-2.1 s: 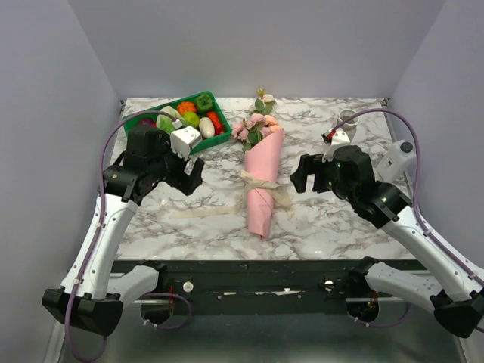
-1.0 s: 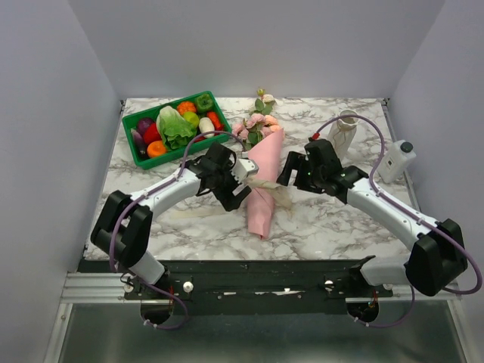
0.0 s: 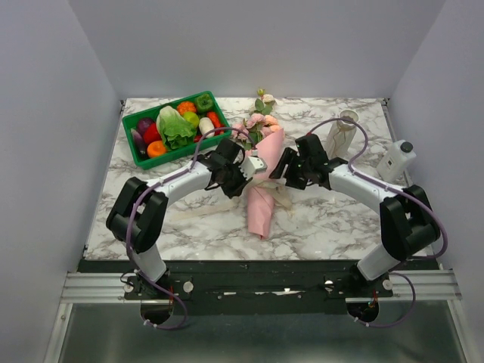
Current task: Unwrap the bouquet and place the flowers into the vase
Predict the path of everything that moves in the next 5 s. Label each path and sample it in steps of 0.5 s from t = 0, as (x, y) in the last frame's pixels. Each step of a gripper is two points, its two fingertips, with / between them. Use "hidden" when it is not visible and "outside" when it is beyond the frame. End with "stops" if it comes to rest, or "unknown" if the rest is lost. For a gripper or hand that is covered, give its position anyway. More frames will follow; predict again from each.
robot's left gripper: (241, 194)/(241, 195) (237, 194)/(237, 194) (235, 196)/(235, 196) (234, 196)/(234, 196) (234, 196)/(234, 196) (233, 196)/(233, 196) (214, 171)/(214, 171) (160, 168)/(162, 170) (159, 140)/(184, 155) (243, 142)/(254, 157) (249, 146)/(257, 158)
robot's right gripper: (270, 176)/(285, 184) (266, 177)/(279, 186) (277, 181)/(291, 193) (274, 178)/(285, 191) (273, 178)/(280, 189) (276, 183)/(276, 183) (320, 161)/(320, 161) (364, 170)/(367, 173) (362, 160)/(384, 179) (358, 155)/(381, 169) (351, 153)/(375, 164)

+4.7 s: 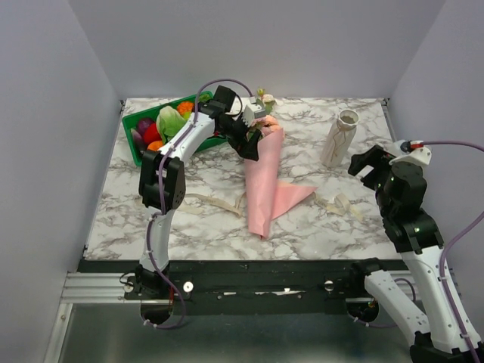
pink wrapping paper: (270, 185) (270, 185) (270, 184) (267, 181) (262, 174) (263, 173) (263, 174) (265, 174) (265, 177) (252, 185) (245, 189)
robot's left gripper: (248, 146)/(257, 158) (249, 149)/(258, 161) (253, 155)/(253, 156) (258, 146)/(258, 146) (274, 132)/(283, 145) (242, 122)/(253, 133) (233, 152)/(242, 158) (240, 152)/(245, 157) (249, 154)/(249, 154) (276, 148)/(279, 153) (279, 132)/(289, 144)
robot's right gripper: (356, 155)/(380, 167) (349, 153)/(373, 163) (348, 152)/(369, 161) (347, 152)/(368, 161) (346, 156)/(367, 164) stops

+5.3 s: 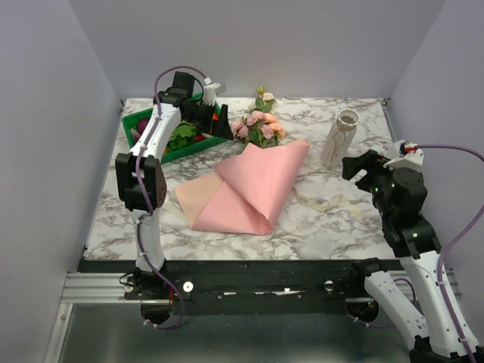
pink wrapping paper: (246, 190) (246, 190) (246, 190) (246, 190) (246, 190) (246, 190) (246, 190) (246, 190) (251, 191) (259, 191) (264, 192)
robot's left gripper: (220, 134)/(234, 139) (211, 163)/(226, 172) (226, 160)/(235, 169) (249, 153)/(254, 163) (239, 154)/(245, 163) (224, 159)/(232, 165) (223, 165)/(230, 172) (232, 168)/(235, 173) (262, 166)/(264, 173) (305, 174)/(307, 184) (346, 172)/(344, 171)
robot's right gripper: (346, 157)/(368, 166) (328, 162)/(352, 166) (331, 160)/(355, 164) (334, 157)/(358, 161) (337, 155)/(361, 159) (333, 156)/(358, 159) (331, 157)/(355, 159) (331, 156)/(355, 158) (335, 156)/(359, 159) (355, 150)/(381, 156) (363, 149)/(391, 156)

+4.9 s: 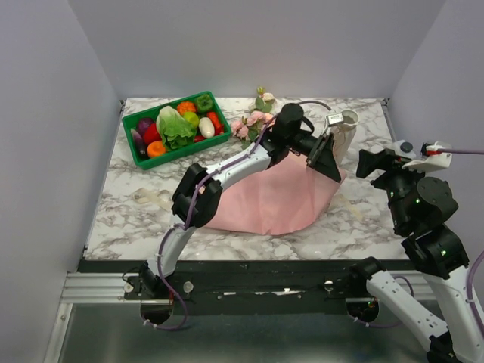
pink wrapping paper: (263, 192) (269, 191) (277, 195) (277, 195) (277, 195) (277, 195) (277, 195) (277, 197) (281, 204) (283, 222) (276, 235)
robot's left gripper: (342, 177)/(342, 176) (352, 136)/(358, 149) (261, 137)/(279, 145) (237, 151)/(254, 156) (234, 158)/(248, 162) (244, 160)/(247, 161) (251, 161)/(251, 161) (265, 186)/(265, 186) (255, 229)/(252, 234) (260, 213)/(245, 244) (253, 170)/(253, 197)
robot's right gripper: (363, 149)/(391, 156) (359, 149)/(387, 156) (360, 148)/(388, 154) (354, 151)/(381, 156) (353, 152)/(379, 156) (350, 150)/(374, 154) (350, 147)/(375, 151) (349, 143)/(374, 146) (326, 142)/(349, 142) (303, 165)/(323, 163) (283, 172)/(303, 169)

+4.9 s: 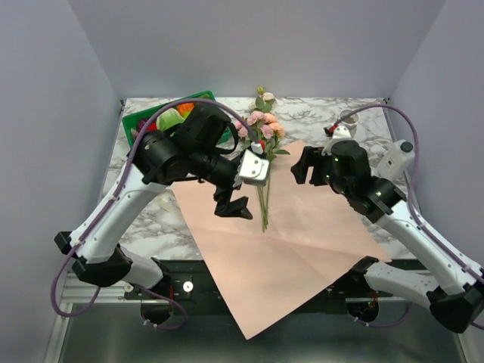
pink rose stem with two large blooms: (259, 157) (259, 157) (259, 157) (256, 157) (255, 149) (250, 173) (250, 176) (250, 176) (248, 178) (252, 124) (321, 56)
robot's left gripper: (261, 183)/(253, 216) (210, 178)/(225, 188) (203, 176)/(220, 188) (199, 178)/(216, 190) (195, 177)/(214, 191) (191, 171)/(211, 184) (187, 170)/(208, 182) (185, 171)/(207, 184) stops
robot's right gripper: (292, 169)/(313, 167) (269, 168)/(278, 167) (259, 174)/(271, 172) (259, 175)/(260, 175) (263, 160)/(263, 160) (276, 138)/(276, 138) (258, 185)/(272, 178) (250, 184)/(257, 178) (252, 182)/(252, 181) (254, 132)/(254, 132) (315, 70)/(315, 70)

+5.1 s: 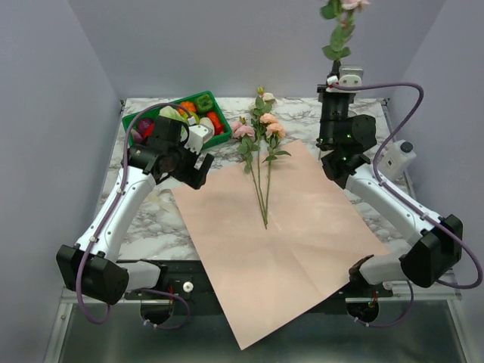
pink rose stem with two large blooms: (337, 42) (366, 39) (292, 110) (288, 159) (286, 188) (286, 188) (296, 170) (356, 77) (384, 34) (390, 40) (380, 51)
robot's right gripper: (336, 59)/(336, 59) (361, 46)/(361, 46) (298, 123)/(298, 123) (289, 178)/(289, 178) (278, 191)/(294, 188) (283, 194)/(296, 193) (287, 190)/(287, 190) (321, 98)/(321, 98) (382, 32)/(382, 32) (391, 40)/(391, 40) (354, 69)/(385, 78)

